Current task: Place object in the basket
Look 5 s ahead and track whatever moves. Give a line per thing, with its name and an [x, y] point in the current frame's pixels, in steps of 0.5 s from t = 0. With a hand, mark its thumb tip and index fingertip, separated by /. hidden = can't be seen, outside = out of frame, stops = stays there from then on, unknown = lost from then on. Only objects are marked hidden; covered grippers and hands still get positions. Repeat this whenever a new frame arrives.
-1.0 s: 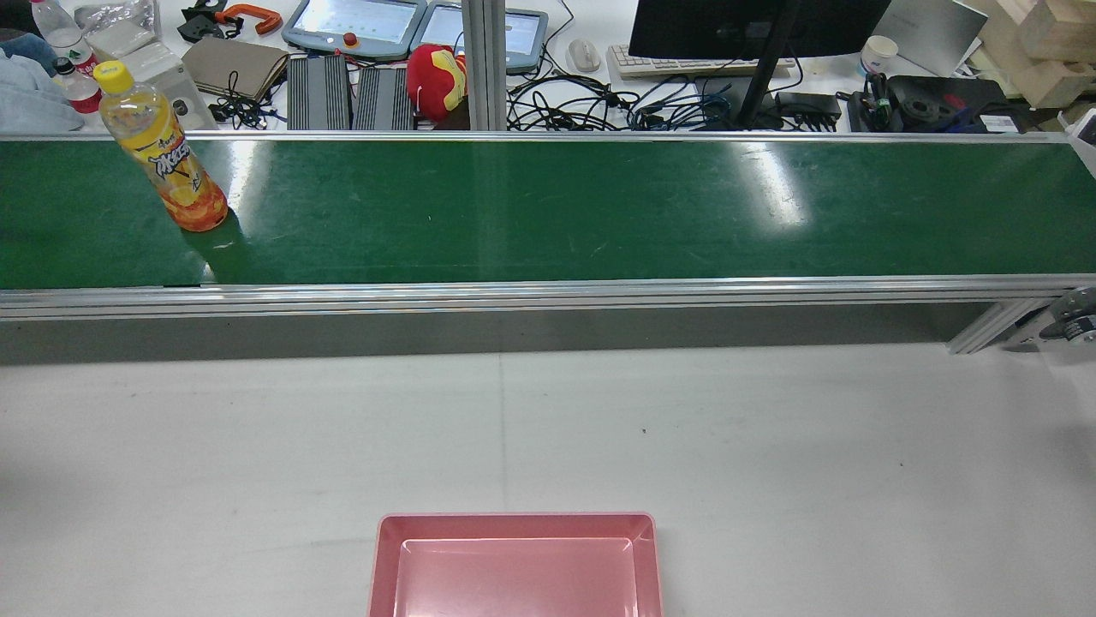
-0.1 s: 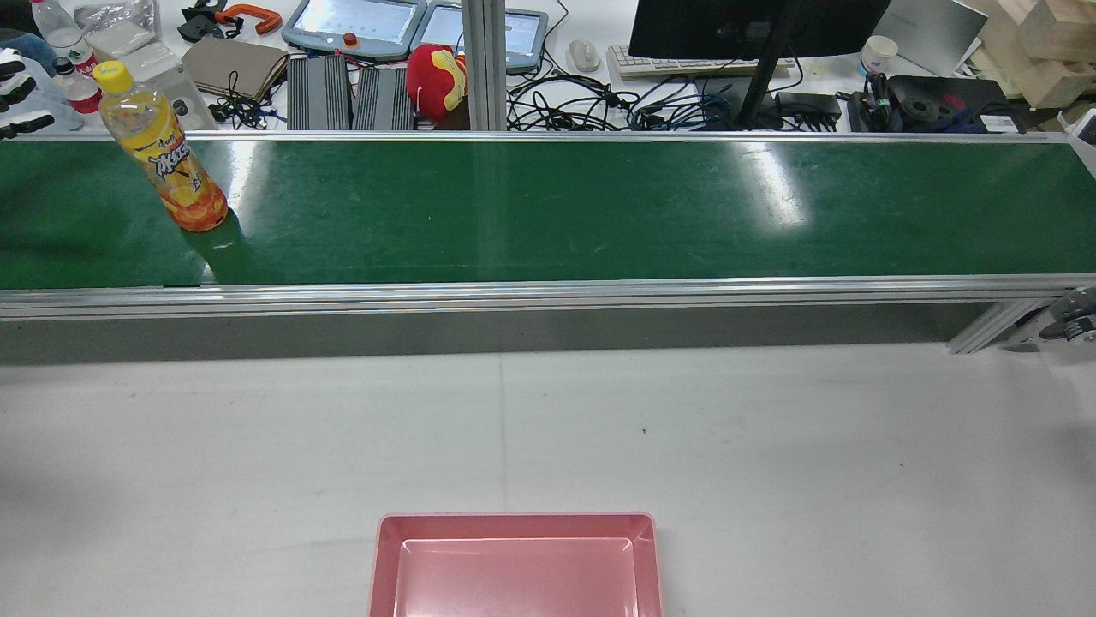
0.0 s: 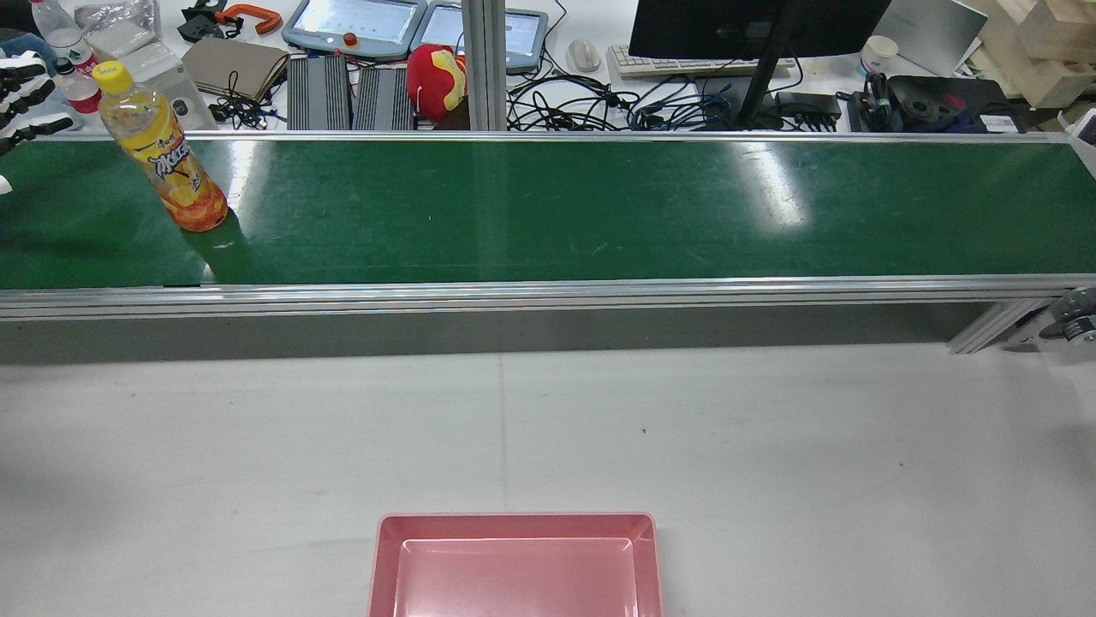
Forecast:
yellow-capped iced tea bottle: [166, 153] [166, 153] [166, 153] [166, 153] [141, 170] [145, 159] [214, 235] [291, 321] [367, 407] [419, 509] [429, 543]
five-fingered robot hand: [9, 189]/[44, 69] [102, 189]/[133, 67] [144, 190]/[181, 73] [154, 190]/[193, 85] [157, 187]/[164, 123] [164, 170]/[164, 111] [233, 252]/[238, 186] [309, 346]/[321, 272] [386, 440]/[404, 357] [437, 551]/[457, 465] [447, 589]/[470, 500]

